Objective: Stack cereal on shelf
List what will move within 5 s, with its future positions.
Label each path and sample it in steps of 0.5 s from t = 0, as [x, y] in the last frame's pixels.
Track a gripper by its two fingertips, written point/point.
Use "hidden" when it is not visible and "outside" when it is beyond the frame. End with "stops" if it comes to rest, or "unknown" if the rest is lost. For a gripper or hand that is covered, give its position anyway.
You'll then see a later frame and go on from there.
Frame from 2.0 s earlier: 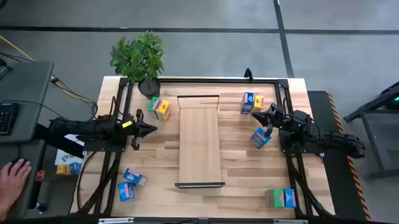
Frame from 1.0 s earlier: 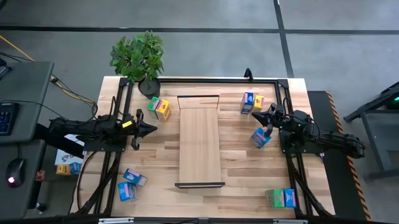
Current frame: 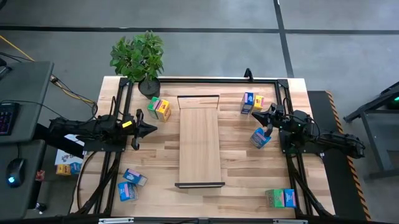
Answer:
robot's right gripper: [251, 114]/[251, 114] [251, 114]/[251, 114] [251, 114]/[251, 114] [251, 114]/[251, 114] [251, 114]/[251, 114] [251, 114]/[251, 114] [251, 114]/[251, 114] [255, 108]/[255, 108] [269, 91]/[268, 91] [269, 122]/[276, 118] [260, 134]/[268, 129]

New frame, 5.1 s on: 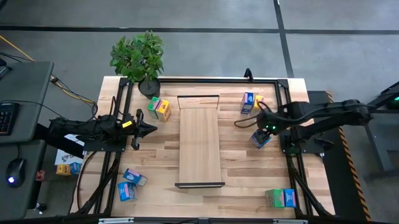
blue cereal box: [261, 138] [261, 138] [262, 132] [263, 129] [261, 132] [260, 135] [241, 155] [236, 157] [236, 157] [238, 154] [242, 149]
robot's right gripper: [259, 136]/[267, 130] [257, 140]/[265, 134] [262, 135]/[271, 129] [267, 123]/[268, 123] [267, 124]/[267, 124] [261, 131]/[261, 131] [240, 155]/[240, 155] [248, 146]/[248, 146] [242, 150]/[242, 150] [244, 149]/[244, 149] [247, 146]/[247, 146]

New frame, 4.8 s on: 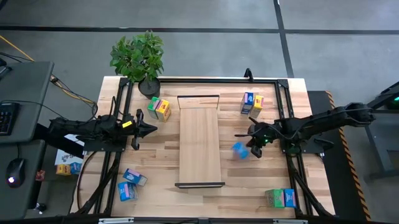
blue cereal box: [241, 151] [245, 147] [245, 147] [245, 147] [245, 147] [245, 147] [245, 147] [243, 144] [230, 130] [218, 117] [213, 114]
robot's right gripper: [246, 146]/[246, 146] [247, 146]/[247, 146] [253, 132]/[253, 132] [246, 121]/[247, 120] [248, 142]/[256, 137] [243, 143]/[253, 137] [242, 148]/[251, 141] [243, 143]/[247, 140] [221, 114]/[224, 111] [215, 110]/[218, 108] [212, 111]/[216, 110]

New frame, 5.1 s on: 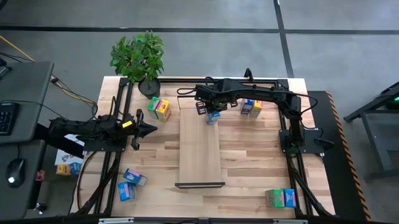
robot's left gripper: [157, 129]/[157, 129] [157, 129]/[157, 129] [157, 129]/[157, 129] [157, 129]/[157, 129] [157, 129]/[157, 129] [157, 129]/[157, 129] [147, 118]/[147, 118] [124, 99]/[124, 99] [131, 96]/[122, 104] [155, 120]/[149, 132] [138, 169]/[131, 185]
robot's right gripper: [211, 110]/[216, 110] [211, 109]/[216, 109] [209, 110]/[218, 109] [204, 105]/[214, 103] [215, 111]/[222, 104] [246, 120]/[252, 113] [240, 108]/[239, 105] [235, 104]/[234, 103] [233, 105]/[233, 104] [232, 107]/[232, 106] [232, 117]/[231, 114]

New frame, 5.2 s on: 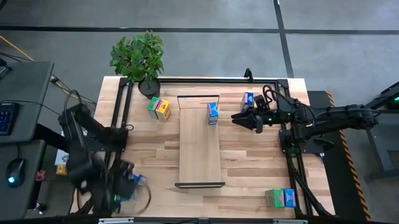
blue cereal box: [128, 191] [128, 191] [128, 191] [128, 191] [128, 193] [135, 193] [172, 158] [193, 126] [195, 124] [193, 121] [191, 118]
robot's left gripper: [129, 185]/[121, 201] [126, 187]/[115, 198] [130, 185]/[119, 195] [132, 185]/[121, 194] [131, 190]/[125, 195] [125, 196]/[119, 202] [171, 134]/[171, 142] [186, 121]/[190, 126] [187, 116]/[192, 119] [186, 113]/[192, 116] [186, 112]/[193, 116]

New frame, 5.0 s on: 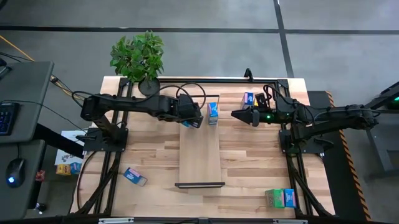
robot's left gripper: [186, 112]/[193, 116] [189, 109]/[197, 112] [183, 101]/[188, 105] [187, 112]/[188, 112] [185, 106]/[185, 106] [189, 105]/[189, 105] [191, 112]/[191, 112] [191, 112]/[191, 112] [186, 114]/[186, 114] [187, 114]/[187, 114] [189, 119]/[189, 119]
robot's right gripper: [231, 114]/[232, 113] [231, 114]/[232, 113] [231, 112]/[232, 110] [231, 111]/[232, 110] [231, 111]/[232, 110] [231, 111]/[232, 110] [231, 112]/[232, 110] [228, 118]/[228, 117] [218, 131]/[219, 129] [216, 127]/[216, 127] [214, 125]/[214, 125]

